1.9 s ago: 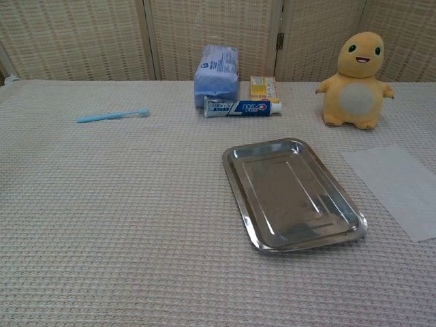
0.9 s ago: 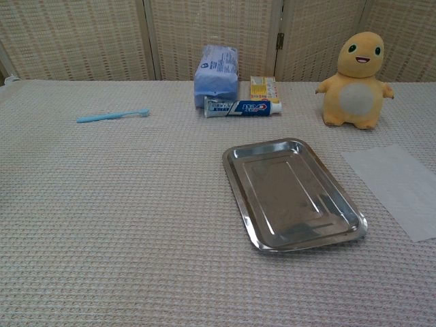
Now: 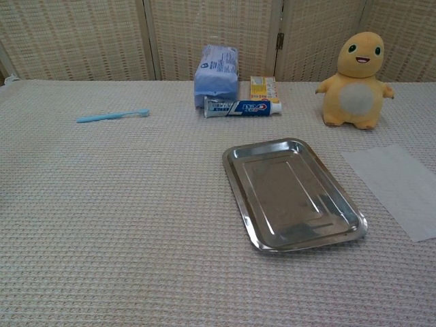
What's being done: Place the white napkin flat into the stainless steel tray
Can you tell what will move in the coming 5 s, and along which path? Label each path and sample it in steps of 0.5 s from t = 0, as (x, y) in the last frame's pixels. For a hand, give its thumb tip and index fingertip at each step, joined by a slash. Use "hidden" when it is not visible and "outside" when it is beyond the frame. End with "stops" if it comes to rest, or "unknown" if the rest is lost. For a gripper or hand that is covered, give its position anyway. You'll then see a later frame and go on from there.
white napkin: (406, 189) (406, 189) (406, 189) (406, 189) (406, 189) (406, 189) (407, 189) (404, 186) (402, 184) (400, 179) (399, 169)
five-fingered robot hand: outside outside outside (435, 230)/(426, 183) (435, 227)/(420, 178) (435, 224)/(413, 179) (435, 220)/(418, 188) (431, 211)/(423, 190) (430, 206)/(431, 198) (432, 199)/(434, 192) (435, 183)/(435, 176)

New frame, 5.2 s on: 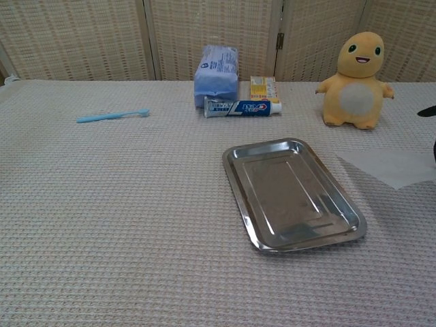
white napkin: (399, 164) (392, 130) (354, 98) (296, 139) (293, 171) (288, 183) (288, 191) (289, 192) stops
five-fingered robot hand: (435, 173)/(435, 167) (425, 125)/(427, 119) (374, 96)/(379, 90) (328, 147)/(328, 137) (325, 196)/(317, 180) (320, 210)/(306, 187) (320, 218)/(290, 171) (317, 220)/(281, 156) (317, 219)/(280, 154) (323, 221)/(282, 163) (320, 223)/(279, 167)

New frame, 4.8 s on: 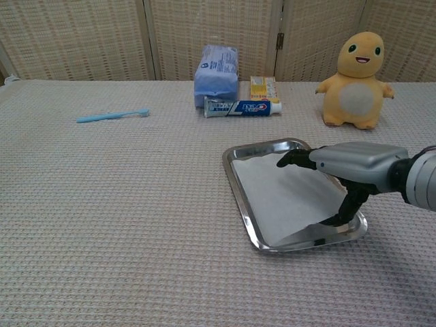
white napkin: (291, 194) (292, 192) (281, 189) (277, 188) (283, 190) (284, 187) stops
five-fingered robot hand: (320, 223)/(278, 166) (320, 223)/(279, 169) (309, 223)/(271, 172) (310, 224)/(269, 175) (318, 223)/(274, 175) (323, 222)/(276, 171) (325, 218)/(276, 162) (321, 186)/(277, 137) (323, 146)/(286, 125) (313, 142)/(283, 139) (290, 143)/(267, 141)

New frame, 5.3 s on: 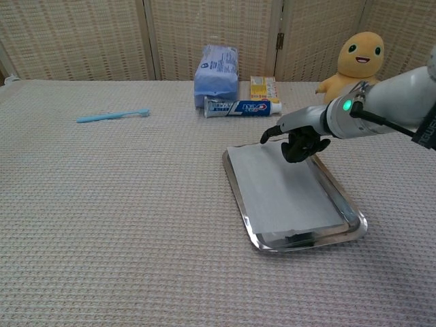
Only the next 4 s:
white napkin: (283, 186) (278, 191) (278, 195) (278, 195) (278, 195) (285, 193) (290, 191) stops
five-fingered robot hand: (283, 144)/(262, 142) (277, 152)/(256, 151) (282, 156)/(256, 154) (296, 178)/(262, 177) (310, 217)/(267, 215) (318, 231)/(274, 228) (319, 220)/(273, 216) (360, 173)/(319, 157) (435, 105)/(404, 71)

